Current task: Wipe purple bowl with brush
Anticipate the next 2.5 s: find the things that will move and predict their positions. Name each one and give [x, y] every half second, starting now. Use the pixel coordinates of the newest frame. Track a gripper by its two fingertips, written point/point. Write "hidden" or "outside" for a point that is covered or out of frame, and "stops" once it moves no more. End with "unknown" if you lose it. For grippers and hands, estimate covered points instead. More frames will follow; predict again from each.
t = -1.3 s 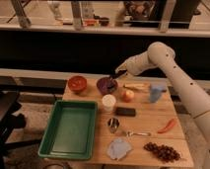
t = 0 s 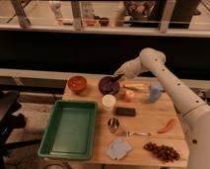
purple bowl: [109, 85] [108, 86] [108, 86] [107, 85] [106, 82] [105, 80]
dark brush: [112, 85] [111, 85] [110, 85] [109, 85] [108, 85] [107, 84]
robot's right gripper: [115, 77]/[114, 76] [114, 79]/[113, 78] [114, 80]/[113, 79] [114, 80]/[114, 79] [114, 80]/[114, 80] [114, 82]/[113, 81]

